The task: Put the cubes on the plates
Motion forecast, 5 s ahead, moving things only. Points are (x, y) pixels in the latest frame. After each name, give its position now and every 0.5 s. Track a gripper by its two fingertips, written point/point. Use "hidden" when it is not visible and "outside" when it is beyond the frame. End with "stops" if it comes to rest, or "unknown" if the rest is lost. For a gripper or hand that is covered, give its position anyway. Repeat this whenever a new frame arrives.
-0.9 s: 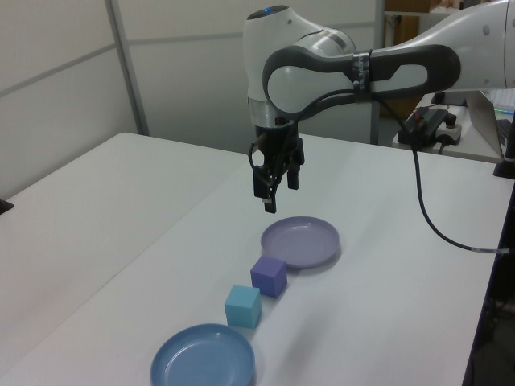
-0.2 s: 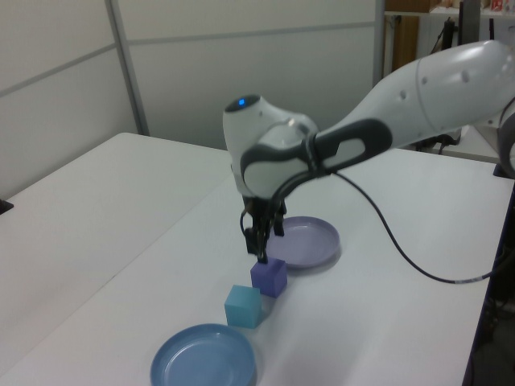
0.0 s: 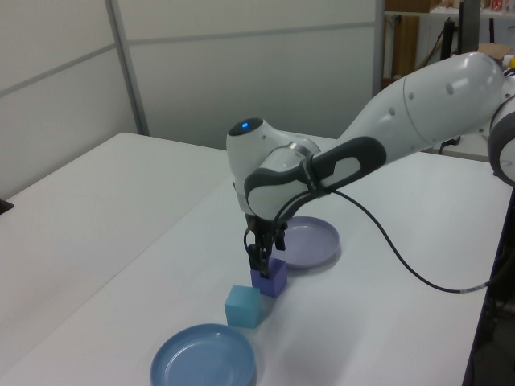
purple cube: (269, 277) (270, 275) (270, 236) (286, 239) (295, 241) stops
light blue cube: (243, 306) (243, 306) (243, 306) (243, 306) (243, 306) (243, 306) (243, 308) (240, 308) (238, 296) (222, 337) (216, 351)
blue plate: (203, 365) (203, 365) (203, 365) (203, 365) (203, 365) (203, 365) (204, 359) (212, 359) (215, 362) stops
gripper: (281, 250)/(266, 276) (278, 261)/(266, 282) (276, 229)/(266, 243) (304, 223)/(293, 235) (303, 217)/(287, 236) (269, 249)/(255, 273) (249, 293)/(234, 321) (243, 303)/(234, 323) (244, 293)/(234, 312) (222, 330)/(212, 352) (217, 335)/(202, 363)

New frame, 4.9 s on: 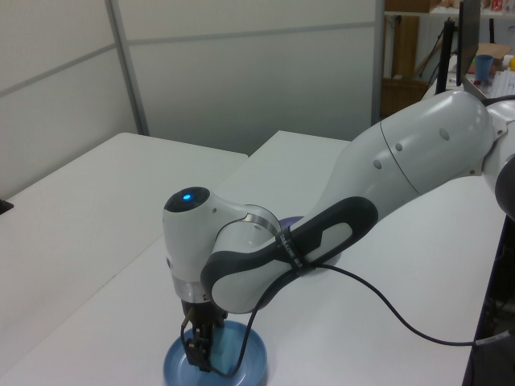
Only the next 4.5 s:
gripper: (218, 344)/(206, 368) (230, 288)/(209, 320) (296, 178)/(272, 199) (318, 175)/(293, 194) (314, 186)/(290, 206) (313, 180)/(289, 199) (313, 179)/(289, 199) (312, 179)/(288, 198) (311, 182)/(286, 202) (308, 184)/(284, 203)

